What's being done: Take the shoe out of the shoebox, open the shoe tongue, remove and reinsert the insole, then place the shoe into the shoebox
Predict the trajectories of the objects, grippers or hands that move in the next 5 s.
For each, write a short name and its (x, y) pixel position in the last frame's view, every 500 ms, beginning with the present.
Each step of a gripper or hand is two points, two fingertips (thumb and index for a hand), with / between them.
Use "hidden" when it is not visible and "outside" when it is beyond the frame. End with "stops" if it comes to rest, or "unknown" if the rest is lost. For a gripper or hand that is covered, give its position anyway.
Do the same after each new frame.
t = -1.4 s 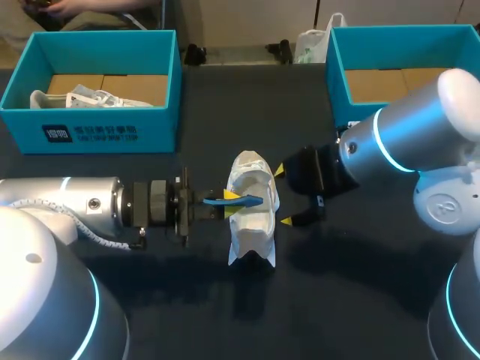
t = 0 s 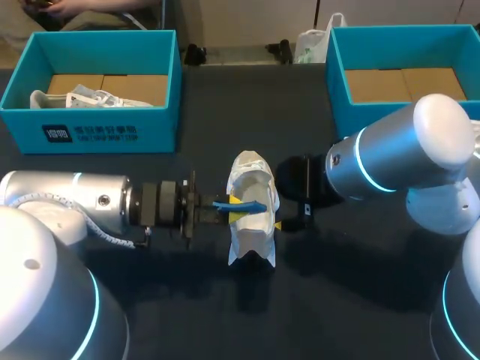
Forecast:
black and blue insole: (241, 207) (243, 208) (244, 209) (247, 210) (249, 209) (251, 209) (252, 210) (253, 210) (252, 207) stops
hand on the right: (49, 2)/(40, 10) (49, 2)/(40, 10) (49, 2)/(40, 10) (49, 2)/(40, 10) (49, 2)/(40, 10) (51, 2)/(42, 10) (55, 2)/(46, 9) (59, 2)/(52, 10) stops
robot's left gripper: (249, 210)/(249, 212) (248, 214)/(248, 216) (252, 212)/(252, 215) (253, 213)/(254, 215) (256, 214)/(256, 217) (258, 213)/(258, 216) (259, 201)/(259, 216) (254, 202)/(254, 216) (249, 216)/(249, 218) (249, 213)/(249, 215) (253, 204)/(253, 215)

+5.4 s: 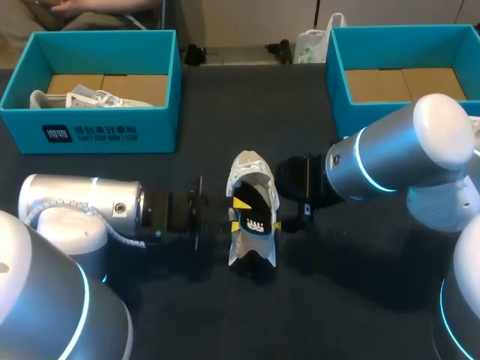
robot's left gripper: (250, 211)/(249, 222) (249, 217)/(249, 219) (254, 206)/(253, 217) (254, 213)/(253, 221) (251, 217)/(251, 219) (256, 208)/(256, 218) (253, 218)/(253, 220) (250, 220)/(249, 222) (254, 205)/(251, 223) (251, 204)/(248, 222) (240, 198)/(236, 219)

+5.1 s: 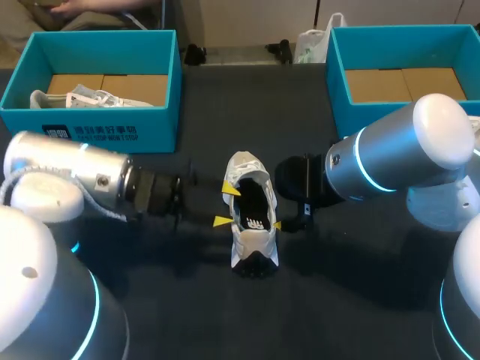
hand on the left: outside (3, 7)/(1, 27) (9, 8)/(2, 25) (15, 9)/(3, 23) (21, 16)/(4, 33) outside outside outside (24, 22)/(4, 40) stops
robot's left gripper: (239, 196)/(234, 218) (231, 176)/(219, 198) (234, 157)/(201, 187) (233, 159)/(191, 181) (230, 165)/(187, 181) (234, 160)/(199, 170) (240, 162)/(237, 163) (251, 194)/(250, 194) (250, 212)/(249, 212) (253, 229)/(252, 229) (258, 229)/(257, 229)
robot's right gripper: (278, 224)/(279, 185) (278, 224)/(279, 185) (287, 227)/(289, 189) (311, 215)/(314, 179) (335, 195)/(336, 160) (352, 180)/(351, 144) stops

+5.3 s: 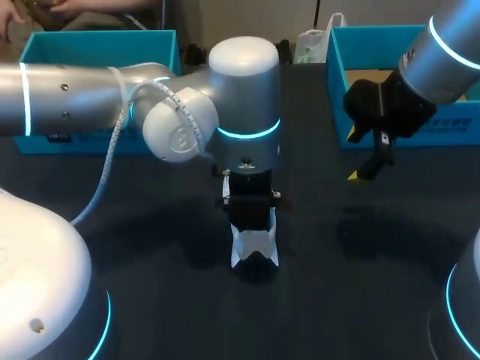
hand on the right: (59, 2)/(51, 10) (59, 2)/(51, 10) (59, 2)/(51, 10) (59, 2)/(51, 10) (59, 2)/(51, 10) (59, 2)/(53, 11) (60, 3)/(62, 19) (59, 3)/(57, 13) (59, 2)/(53, 9) stops
robot's left gripper: (255, 240)/(254, 240) (255, 242)/(254, 242) (255, 226)/(255, 226) (259, 207)/(258, 208) (256, 197)/(245, 197) (269, 199)/(229, 200) (268, 191)/(228, 193) (272, 165)/(232, 168) (259, 158)/(242, 159) (256, 188)/(240, 189) (257, 188)/(241, 190)

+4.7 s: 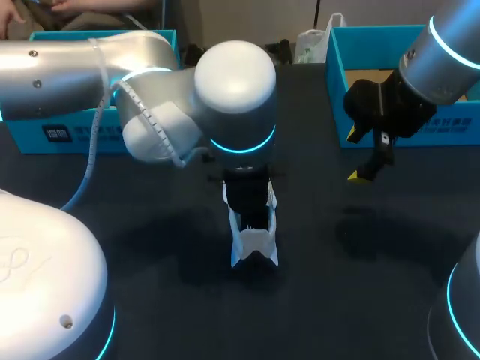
white sneaker with black heel: (251, 211) (251, 211) (251, 211) (251, 211) (251, 211) (251, 211) (251, 211) (251, 211) (251, 211) (251, 209) (248, 196)
robot's left gripper: (257, 194)/(240, 195) (256, 194)/(240, 195) (257, 185)/(236, 191) (253, 173)/(221, 199) (258, 177)/(238, 212) (254, 201)/(249, 237) (256, 219)/(255, 244) (255, 230)/(257, 253) (252, 241)/(254, 261) (253, 254)/(253, 261) (254, 250)/(254, 255)

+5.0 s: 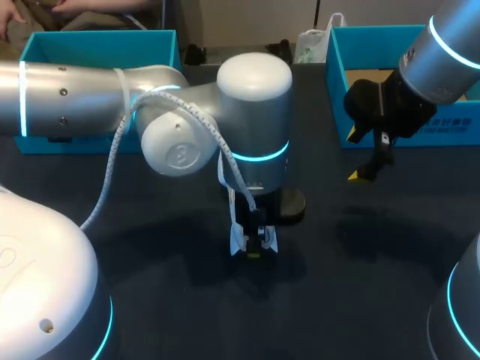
white sneaker with black heel: (248, 196) (247, 176) (245, 148) (245, 143) (237, 134) (197, 97) (145, 73) (109, 56) (73, 39) (56, 25) (43, 12)
black and blue insole: hidden hidden hidden hidden hidden (197, 94) (143, 69) (106, 52) (70, 34) (51, 20) (38, 7)
robot's left gripper: (254, 250)/(254, 255) (250, 222)/(250, 226) (246, 192)/(245, 196) (245, 189)/(245, 193) (228, 176)/(227, 179) (181, 134)/(179, 137) (126, 108)/(124, 111) (85, 92)/(83, 94) (52, 71)/(50, 73) (41, 52)/(38, 55) (25, 38)/(23, 40)

